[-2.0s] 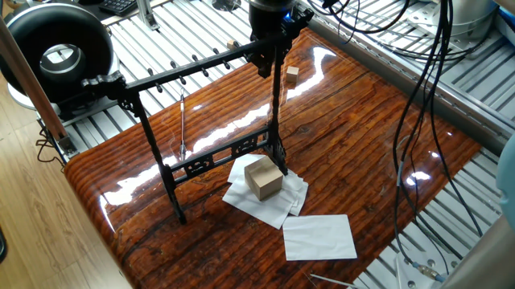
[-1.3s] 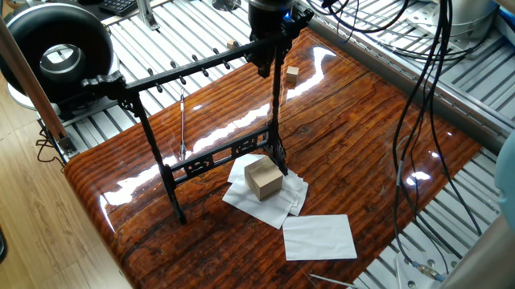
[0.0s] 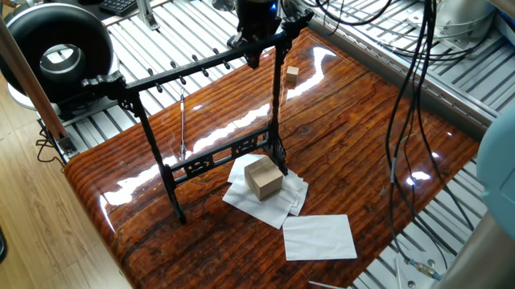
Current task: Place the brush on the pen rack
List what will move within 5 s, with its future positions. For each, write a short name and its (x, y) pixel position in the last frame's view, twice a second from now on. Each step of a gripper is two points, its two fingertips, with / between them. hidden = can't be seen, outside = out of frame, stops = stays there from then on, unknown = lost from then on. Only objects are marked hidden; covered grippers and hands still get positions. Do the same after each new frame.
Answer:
gripper: (253, 67)/(253, 66) (243, 58)/(243, 57) (225, 51)/(225, 50) (222, 53)/(222, 53) (215, 54)/(216, 54) (215, 56)/(215, 56) (215, 61)/(215, 61) (218, 64)/(219, 64) (217, 66)/(217, 66) stops

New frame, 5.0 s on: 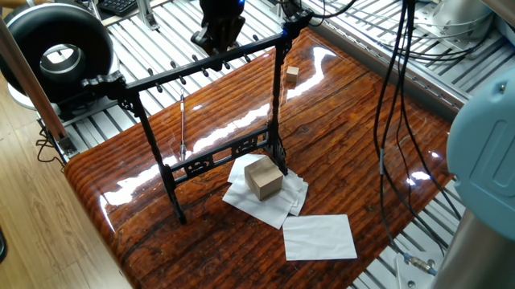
gripper: (215, 69)/(216, 69) (215, 68)/(215, 68) (214, 68)/(214, 67) (206, 64)/(206, 63) (193, 62)/(193, 61) (182, 67)/(183, 67) (175, 72)/(176, 72) (172, 76)/(172, 76) (172, 76)/(172, 76) (178, 76)/(178, 76) (184, 75)/(185, 75)

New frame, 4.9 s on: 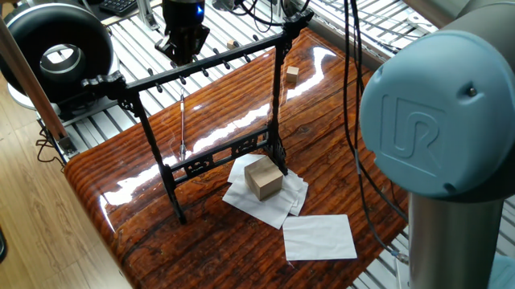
gripper: (183, 75)/(183, 75) (186, 74)/(186, 74) (184, 74)/(184, 74) (181, 81)/(182, 81) (178, 88)/(179, 87) (179, 92)/(179, 92) (186, 98)/(187, 98) (193, 101)/(194, 101) (191, 102)/(192, 102) (189, 103)/(189, 103) (186, 105)/(186, 105)

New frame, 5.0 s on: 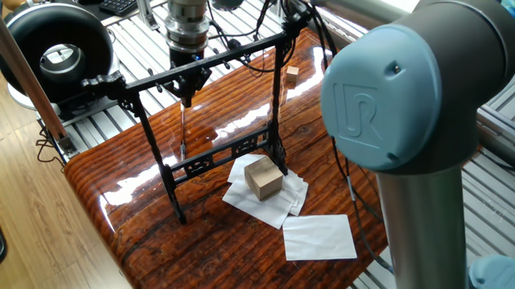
gripper: (186, 105)/(186, 105) (183, 106)/(184, 106) (181, 106)/(181, 106) (181, 106)/(181, 106) (177, 100)/(177, 100) (174, 100)/(177, 100) (170, 103)/(177, 102) (174, 102)/(180, 101) (172, 102)/(182, 100) (172, 103)/(182, 100) (175, 98)/(185, 96)

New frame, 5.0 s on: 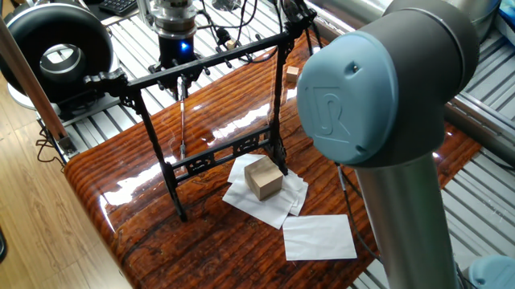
gripper: (175, 98)/(185, 96) (176, 98)/(186, 95) (175, 100)/(185, 98) (176, 102)/(185, 100) (175, 104)/(184, 103) (175, 106)/(184, 105) (174, 108)/(183, 107) (172, 110)/(181, 108) (169, 111)/(178, 109) stops

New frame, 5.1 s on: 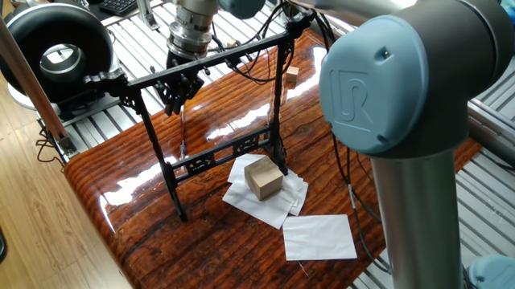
thin calligraphy brush: (183, 128) (183, 128) (183, 128) (183, 128) (184, 127) (185, 127) (188, 126) (191, 126) stops
gripper: (167, 113)/(176, 112) (166, 114)/(175, 112) (167, 114)/(176, 112) (170, 114)/(178, 112) (172, 113)/(180, 111) (174, 113)/(183, 111) (180, 112)/(188, 109) (184, 111)/(193, 107) (186, 110)/(195, 106) (186, 111)/(196, 106) (181, 109)/(191, 106)

